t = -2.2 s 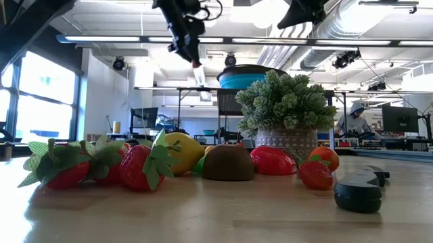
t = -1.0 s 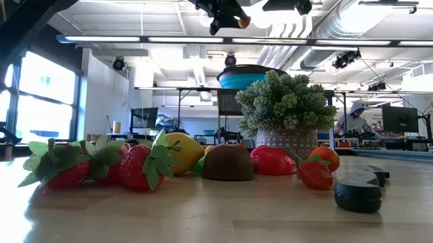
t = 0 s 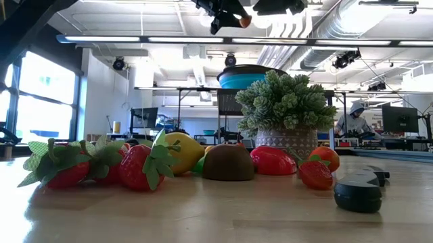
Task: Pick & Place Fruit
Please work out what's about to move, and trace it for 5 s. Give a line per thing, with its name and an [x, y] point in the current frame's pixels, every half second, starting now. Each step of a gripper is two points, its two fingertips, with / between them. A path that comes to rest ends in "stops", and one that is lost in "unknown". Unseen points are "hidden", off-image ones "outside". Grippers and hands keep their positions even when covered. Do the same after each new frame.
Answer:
small orange-pink toy fruit: [245, 22] [246, 21] [246, 21] [246, 21] [250, 16] [249, 24] [257, 43] hidden hidden hidden hidden
robot's left gripper: [246, 25]/[249, 18] [246, 25]/[249, 17] [246, 26]/[249, 18] [245, 27]/[248, 19] [245, 29]/[250, 18] [242, 32]/[248, 20] stops
robot's right gripper: [254, 9]/[257, 14] [254, 10]/[256, 12] [256, 11]/[256, 11] [256, 11]/[256, 11] [255, 11]/[256, 11] [258, 14]/[258, 14] [263, 35]/[263, 35] [263, 64]/[263, 64] [266, 71]/[266, 71] [264, 75]/[264, 75] [264, 65]/[266, 67]

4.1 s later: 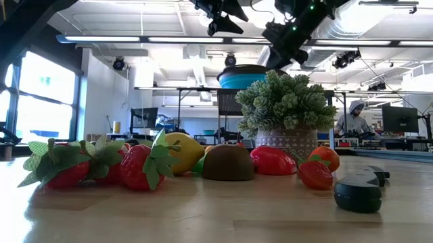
robot's left gripper: [242, 32]/[248, 20] [242, 32]/[248, 20] [241, 34]/[246, 22] [240, 34]/[246, 23] [239, 28]/[243, 20] [238, 15]/[238, 12] [238, 5]/[238, 4] outside outside outside outside
robot's right gripper: [265, 74]/[265, 74] [264, 75]/[264, 75] [265, 57]/[267, 59] [276, 16]/[276, 17] [277, 5]/[277, 5] [276, 1]/[276, 1] outside outside outside outside outside

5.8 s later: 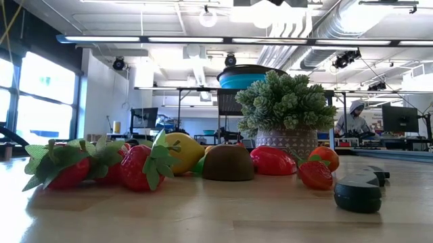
black knife: [361, 188] [361, 188] [361, 188] [361, 188] [361, 188] [361, 188] [361, 188] [364, 188] [362, 154] [349, 69] [337, 14]
robot's right gripper: outside outside outside [324, 26]/[324, 27] [342, 101]/[329, 105] [385, 130]/[336, 129] [386, 179]/[341, 170] [391, 201]/[352, 190] [386, 188]/[364, 184] [316, 28]/[307, 34] outside

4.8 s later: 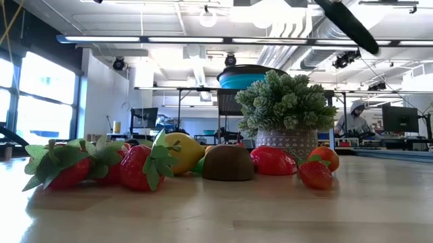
black knife: [344, 19] [328, 7] [319, 9] [285, 29] [267, 40] [272, 61] [270, 80] [269, 84] [269, 85] hidden hidden
robot's right gripper: outside outside outside outside [245, 29]/[245, 29] [257, 57]/[256, 58] [259, 83]/[257, 82] [255, 82]/[253, 81] [256, 84]/[253, 82] [255, 86]/[252, 85] [253, 82]/[248, 79]

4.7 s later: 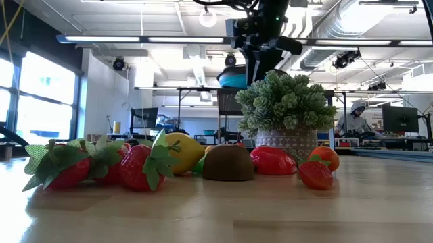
robot's right gripper: [256, 86]/[251, 85] [250, 69]/[248, 68] [254, 28]/[254, 28] [278, 1]/[278, 1] outside [386, 67]/[386, 67] [411, 112]/[411, 112] [386, 113]/[386, 113] [370, 136]/[368, 138] [346, 142]/[338, 149] [343, 151]/[333, 154]

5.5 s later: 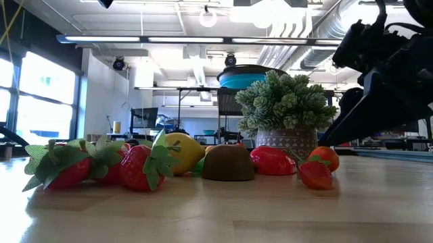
round red-orange toy fruit: [324, 160] [324, 160] [325, 160] [327, 160] [329, 161] [327, 129] [316, 47] hidden hidden hidden [256, 30]
robot's left gripper: outside outside outside outside outside outside outside outside outside outside [147, 0]/[147, 0]
robot's right gripper: [326, 143]/[318, 147] [328, 161]/[319, 162] [320, 167]/[313, 168] [316, 168]/[312, 168] [320, 170]/[317, 172] [320, 144]/[315, 153] [307, 28]/[300, 47] outside outside outside [248, 25]/[253, 28]

